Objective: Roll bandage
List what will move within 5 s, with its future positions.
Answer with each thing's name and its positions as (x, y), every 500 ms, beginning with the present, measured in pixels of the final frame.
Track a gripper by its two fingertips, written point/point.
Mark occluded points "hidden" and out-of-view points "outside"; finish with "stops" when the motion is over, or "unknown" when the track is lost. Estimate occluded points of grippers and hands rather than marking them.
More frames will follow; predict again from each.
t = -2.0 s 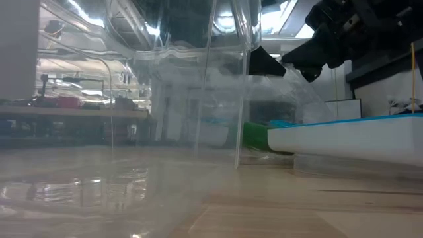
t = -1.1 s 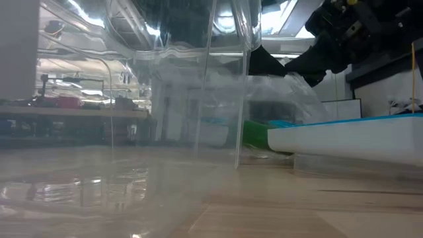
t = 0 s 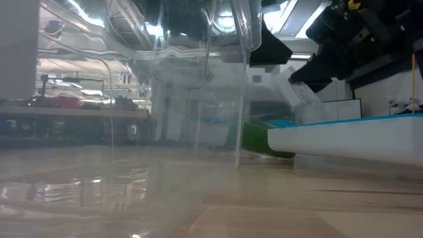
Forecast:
green bandage roll: (264, 139) (263, 138) (261, 137) (258, 137) (254, 136) (251, 134) (250, 129) (249, 123) (250, 122) (250, 122) (252, 118)
clear plastic bag: (271, 114) (271, 113) (270, 112) (267, 110) (262, 109) (257, 108) (253, 106) (251, 104) stops
robot's left gripper: (287, 59)/(290, 54) (286, 64)/(290, 57) (285, 67)/(287, 62) (287, 63)/(287, 63) (291, 55)/(291, 55) (292, 51)/(292, 51) (287, 58)/(292, 50) (285, 63)/(292, 53) (287, 60)/(290, 56) (290, 56)/(290, 56) (291, 53)/(291, 53)
robot's right gripper: (292, 78)/(290, 80) (286, 69)/(285, 71) (286, 66)/(285, 68) (288, 67)/(287, 68) (291, 73)/(289, 75) (292, 77)/(291, 79) (288, 75)/(287, 76) (284, 66)/(283, 68) (283, 62)/(282, 64) (284, 64)/(283, 66) (286, 69)/(285, 70)

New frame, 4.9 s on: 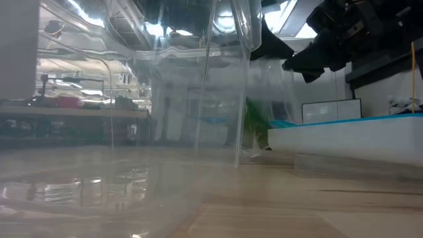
green bandage roll: (251, 121) (258, 106) (251, 119) (251, 118) (253, 115) (252, 114) (252, 119) (257, 107) (260, 100) (262, 89) (258, 84)
clear plastic bag: (251, 104) (259, 95) (252, 102) (252, 102) (253, 100) (252, 93) (256, 100) (259, 93) (261, 86) (263, 76) (261, 73)
robot's left gripper: (291, 53)/(291, 53) (293, 44)/(293, 44) (289, 55)/(289, 55) (291, 50)/(291, 50) (291, 50)/(291, 50) (287, 36)/(287, 36) (284, 19)/(284, 19) (278, 35)/(282, 28) (280, 32)/(286, 22) (281, 34)/(287, 25) (284, 29)/(284, 29)
robot's right gripper: (286, 68)/(285, 69) (289, 73)/(286, 76) (288, 66)/(284, 70) (288, 60)/(284, 64) (287, 63)/(286, 64) (286, 59)/(285, 60) (289, 68)/(288, 69) (285, 58)/(284, 60) (281, 45)/(280, 47) (279, 38)/(278, 39) (279, 37)/(278, 39)

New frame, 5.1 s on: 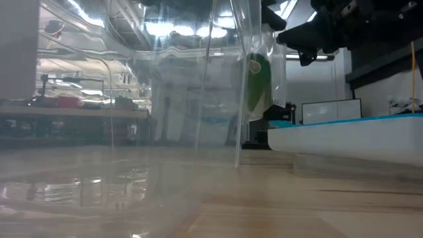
green bandage roll: (258, 83) (261, 78) (269, 46) (263, 65) (260, 76) (264, 72) (266, 64) (272, 79) (271, 97) (261, 103) (282, 99)
clear plastic bag: (261, 73) (262, 68) (270, 40) (264, 56) (262, 65) (265, 61) (266, 55) (273, 70) (273, 85) (263, 88) (283, 81)
robot's left gripper: (284, 29)/(284, 29) (286, 23)/(286, 23) (288, 9)/(288, 9) (286, 20)/(286, 20) (285, 25)/(285, 25) (287, 21)/(287, 21) (287, 18)/(287, 18) (288, 15)/(288, 15) (288, 9)/(288, 9) (280, 24)/(288, 12) (278, 34)/(288, 20)
robot's right gripper: (279, 38)/(278, 39) (280, 41)/(278, 43) (286, 63)/(284, 65) (283, 55)/(281, 58) (284, 51)/(279, 58) (283, 52)/(280, 56) (281, 51)/(280, 53) (283, 58)/(283, 59) (285, 71)/(284, 72) (281, 71)/(280, 72) (276, 63)/(276, 64)

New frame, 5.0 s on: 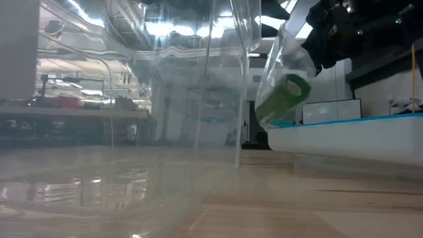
green bandage roll: (284, 99) (275, 99) (299, 98) (287, 113) (266, 120) (279, 121) (280, 122) (276, 118) (271, 114) (255, 114) (244, 111)
clear plastic bag: (284, 81) (278, 84) (301, 85) (288, 97) (270, 104) (279, 103) (280, 104) (276, 103) (271, 102) (256, 102) (246, 99)
robot's left gripper: (279, 34)/(288, 21) (281, 45)/(290, 32) (278, 57)/(287, 48) (283, 48)/(292, 38) (272, 54)/(284, 43) (269, 61)/(282, 50) (276, 56)/(290, 43) (274, 60)/(288, 48) (274, 61)/(287, 49) (273, 65)/(281, 59) (276, 66)/(276, 66)
robot's right gripper: (276, 63)/(276, 64) (275, 61)/(275, 62) (277, 68)/(277, 69) (279, 78)/(279, 79) (281, 84)/(281, 84) (280, 81)/(280, 81) (280, 82)/(281, 82) (278, 78)/(279, 79) (275, 77)/(275, 78) (271, 77)/(272, 78) (274, 84)/(274, 84)

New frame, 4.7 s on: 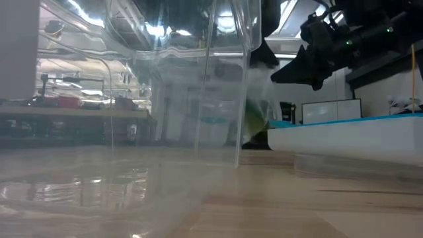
green bandage roll: (246, 114) (243, 109) (239, 103) (239, 99) (239, 87) hidden hidden hidden (93, 48) (105, 92) (145, 130)
clear plastic bag: (247, 102) (246, 97) (244, 92) (244, 89) (245, 78) hidden hidden (149, 7) (117, 36) (117, 81) (150, 112)
clear plastic bin with label: (119, 109) (119, 109) (119, 109) (119, 109) (119, 109) (119, 109) (119, 109) (119, 109) (119, 109) (121, 108) (144, 101)
robot's left gripper: (275, 66)/(278, 64) (277, 65)/(277, 65) (275, 51)/(275, 51) (274, 46)/(274, 46) (274, 38)/(274, 38) (261, 8)/(261, 8) outside outside outside (226, 55)/(234, 47) (233, 69)/(239, 64)
robot's right gripper: (272, 78)/(272, 79) (275, 85)/(275, 86) (279, 94)/(280, 95) (288, 108)/(288, 108) (284, 104)/(285, 105) (286, 106)/(288, 108) (293, 115)/(294, 116) stops

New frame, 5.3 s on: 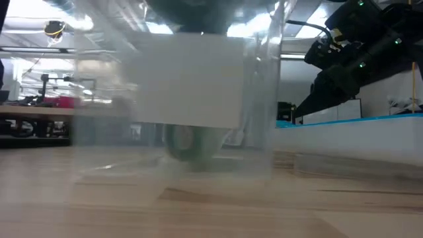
green bandage roll: (192, 138) (213, 141) stops
clear plastic bag: (192, 116) (211, 119) stops
clear plastic bin with label: (175, 91) (213, 86) stops
robot's left gripper: (232, 79)/(237, 77) (234, 81)/(238, 79) (256, 15)/(261, 11) outside outside outside outside outside outside outside outside
robot's right gripper: (293, 115)/(293, 115) (292, 114)/(293, 113) (306, 111)/(305, 112) (347, 93)/(335, 106) (356, 96)/(345, 111) (393, 75)/(379, 100) outside outside outside outside outside

